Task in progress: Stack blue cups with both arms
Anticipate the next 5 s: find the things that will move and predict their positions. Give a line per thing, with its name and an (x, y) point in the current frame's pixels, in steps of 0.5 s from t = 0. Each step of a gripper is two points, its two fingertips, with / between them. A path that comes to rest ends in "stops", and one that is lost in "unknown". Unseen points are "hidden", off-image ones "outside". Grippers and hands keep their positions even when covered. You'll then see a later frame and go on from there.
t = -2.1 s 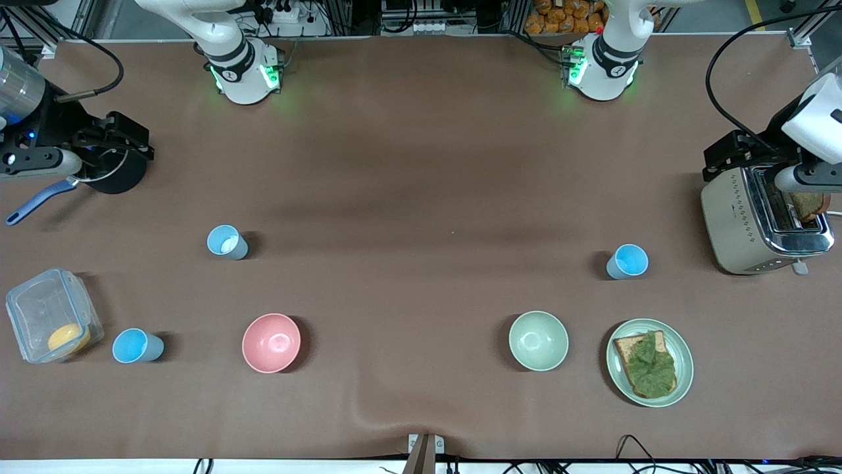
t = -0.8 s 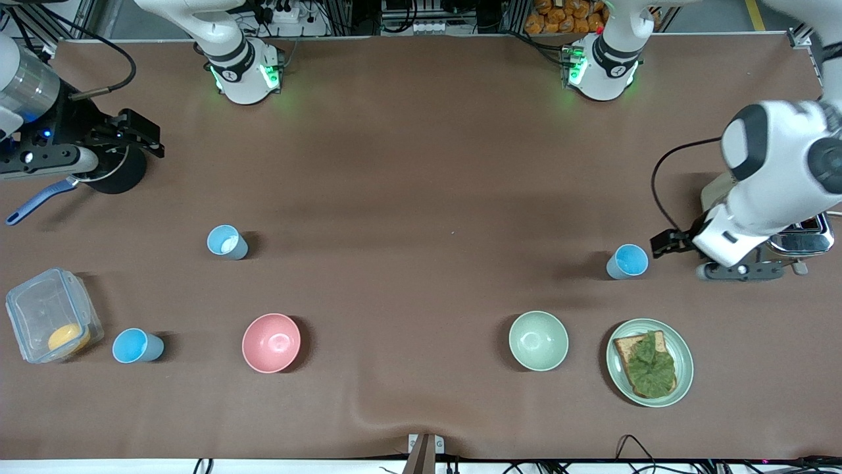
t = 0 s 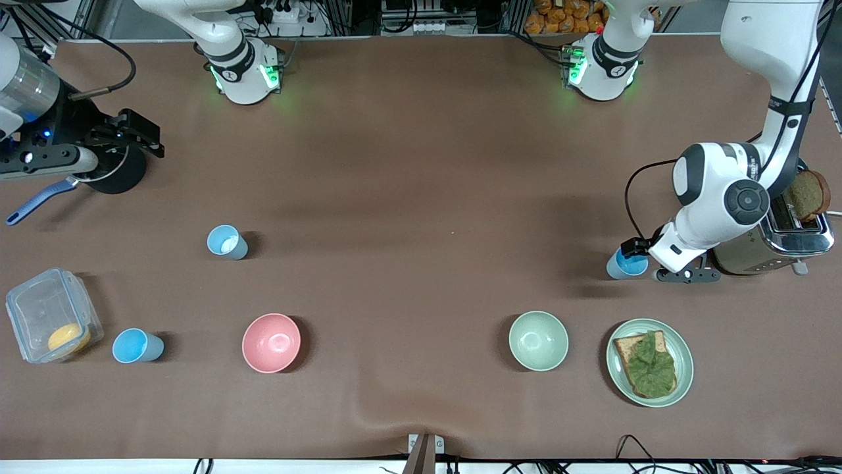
bright blue cup: (628, 262) (628, 262) (630, 269) (629, 271) (627, 263) (620, 260) (628, 247) (636, 234) (625, 227) stops
robot's left gripper: (627, 256)/(663, 256) (633, 258)/(649, 258) (646, 269)/(647, 268) (646, 271)/(647, 271) (645, 263)/(646, 263) (637, 261)/(638, 261) (652, 247)/(653, 247) (659, 234)/(660, 234) (642, 226)/(643, 226) stops
robot's right gripper: (111, 160)/(162, 153) (116, 160)/(167, 153) (177, 199)/(225, 192) (206, 227)/(247, 223) (195, 238)/(232, 235) (209, 251)/(245, 247) (211, 251)/(247, 248) (217, 244)/(249, 241) (219, 242)/(251, 239) (226, 240)/(249, 238) (240, 238)/(241, 238)

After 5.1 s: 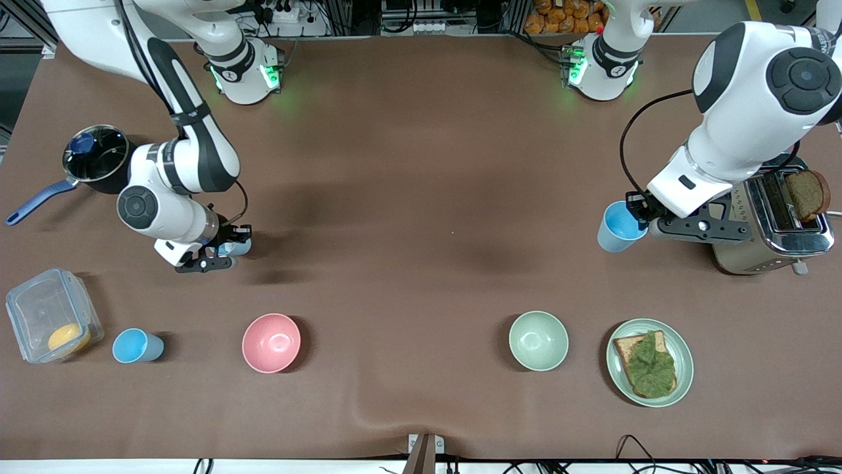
pale blue cup: (234, 241) (274, 238) (341, 221) (386, 221) (423, 221) stops
bright blue cup: (621, 226) (622, 228) (624, 228) (617, 228) (610, 229) (609, 228) (600, 226) (561, 213) (494, 198) (447, 199) (426, 203)
robot's left gripper: (642, 226)/(643, 226) (643, 226)/(645, 227) (644, 227)/(646, 227) (643, 228)/(644, 228) (631, 227)/(633, 228) (631, 226)/(632, 226) (625, 224)/(627, 224) (577, 213)/(579, 214) (520, 197)/(521, 197) (457, 192)/(459, 192) (441, 199)/(442, 199)
robot's right gripper: (240, 239)/(241, 239) (280, 232)/(281, 232) (355, 214)/(356, 214) (425, 213)/(426, 214) (427, 223)/(432, 224) (412, 220)/(438, 231) (356, 207)/(394, 220) (176, 188)/(220, 193) (100, 181)/(145, 184) (81, 180)/(130, 184) (89, 180)/(139, 184)

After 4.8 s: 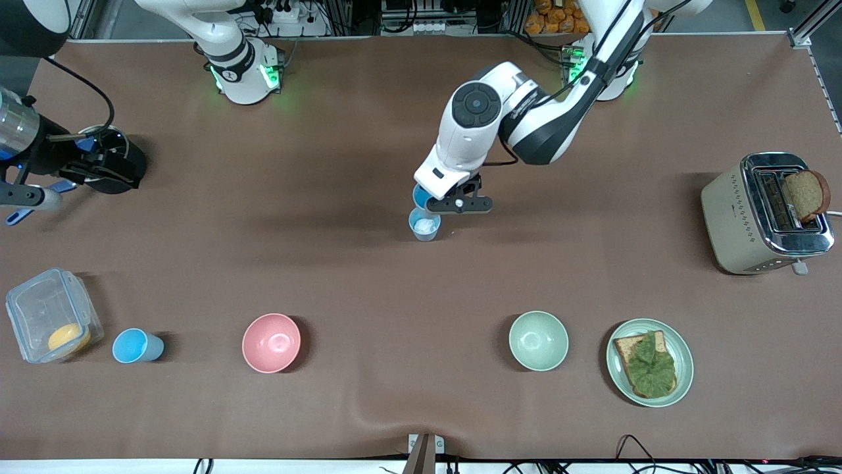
bright blue cup: (426, 199) (425, 213) stops
robot's left gripper: (444, 195)/(445, 195) (441, 206)/(442, 206) (435, 213)/(443, 213) (455, 244)/(493, 240) (558, 260)/(604, 252) (637, 226)/(689, 218) (669, 186)/(724, 180) (679, 178)/(735, 174) (677, 173)/(733, 172) (675, 178)/(732, 179) (698, 179)/(755, 183)
robot's right gripper: (87, 180)/(136, 183) (93, 184)/(143, 187) (95, 185)/(145, 188) (96, 185)/(146, 188) (97, 185)/(146, 188) (94, 185)/(144, 188) (94, 185)/(143, 187) (100, 185)/(149, 187) (110, 178)/(159, 179) (109, 170)/(159, 171) (99, 168)/(148, 167)

